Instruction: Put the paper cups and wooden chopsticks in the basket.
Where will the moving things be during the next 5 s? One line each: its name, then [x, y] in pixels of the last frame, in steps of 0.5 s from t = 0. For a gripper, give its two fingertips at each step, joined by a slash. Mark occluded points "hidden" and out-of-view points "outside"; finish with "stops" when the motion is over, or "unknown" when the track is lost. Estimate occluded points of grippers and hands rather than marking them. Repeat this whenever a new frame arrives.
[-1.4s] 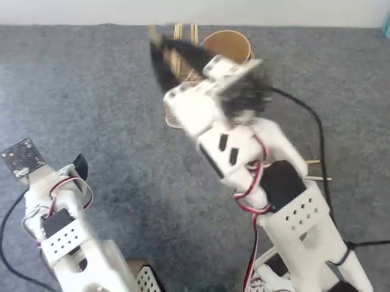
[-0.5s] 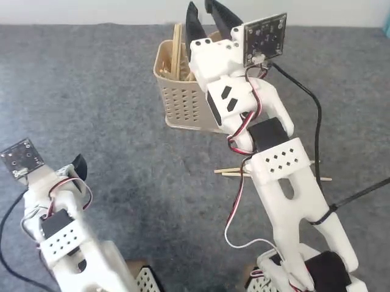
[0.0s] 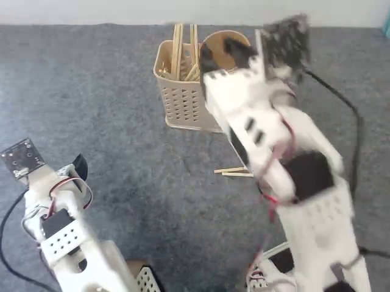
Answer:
wooden chopstick: [267, 166] [267, 166] [267, 166] [267, 166] [267, 166] [267, 165] [268, 161] [259, 159] [248, 141] [235, 73] [222, 35]
wooden chopstick: [277, 176] [277, 176] [277, 176] [277, 176] [277, 176] [276, 177] [275, 179] hidden hidden [274, 196] [274, 196]
right gripper: [203, 44]/[225, 40] [233, 93]/[252, 86] [263, 142]/[279, 132] [279, 177]/[292, 164] [276, 177]/[289, 163] [275, 171]/[285, 159] [276, 169]/[280, 165] [264, 165]/[268, 159] [250, 146]/[256, 141] [231, 76]/[240, 76] [213, 28]/[224, 29]

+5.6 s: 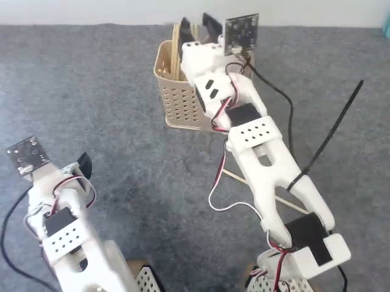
wooden chopstick: [274, 196] [274, 196] [274, 196] [274, 196] [274, 196] [274, 196] [274, 196] [275, 192] [273, 203] [274, 204] hidden
left gripper: [69, 167]/[85, 152] [70, 167]/[86, 152] [103, 165]/[124, 160] [166, 162]/[188, 174] [212, 169]/[222, 192] [226, 170]/[233, 193] [240, 171]/[244, 193] [244, 181]/[243, 187] [244, 194]/[243, 207] [246, 190]/[244, 207] [256, 190]/[255, 202]
right gripper: [184, 17]/[205, 13] [225, 41]/[239, 41] [334, 125]/[347, 127] [383, 192]/[389, 198] outside outside outside outside outside outside outside

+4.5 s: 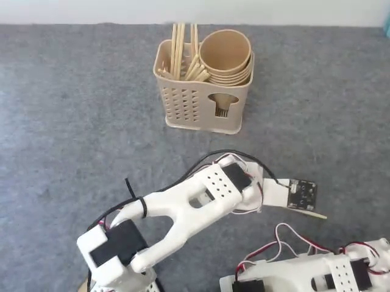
wooden chopstick: [274, 204] hidden hidden hidden hidden [234, 91] [140, 70] [109, 58] [94, 48] [104, 24] [157, 7]
left gripper: [246, 190]/[244, 207] [256, 190]/[255, 202] [266, 190]/[266, 197] [263, 174]/[263, 178] [248, 143]/[249, 147] [214, 102]/[217, 105] [136, 77]/[142, 76] [107, 62]/[115, 59] [91, 48]/[99, 45] [102, 26]/[110, 24] [152, 1]/[159, 0]
right gripper: outside outside outside outside outside outside [332, 229]/[337, 232] [307, 213]/[313, 215] [275, 193]/[282, 193] [268, 184]/[275, 183] [256, 201]/[263, 200]

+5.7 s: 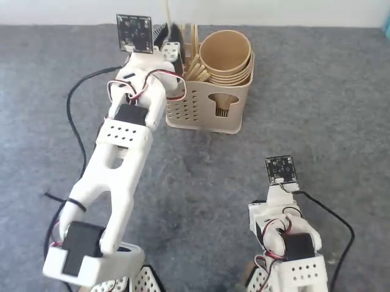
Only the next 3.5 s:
wooden chopstick: [169, 38] hidden [169, 73] [171, 70] stops
left gripper: [166, 24]/[174, 23] [153, 16]/[188, 17] [111, 51]/[148, 49] [96, 108]/[128, 103] [96, 149]/[115, 145] [107, 176]/[117, 174] [114, 186]/[122, 185] [116, 186]/[123, 185]

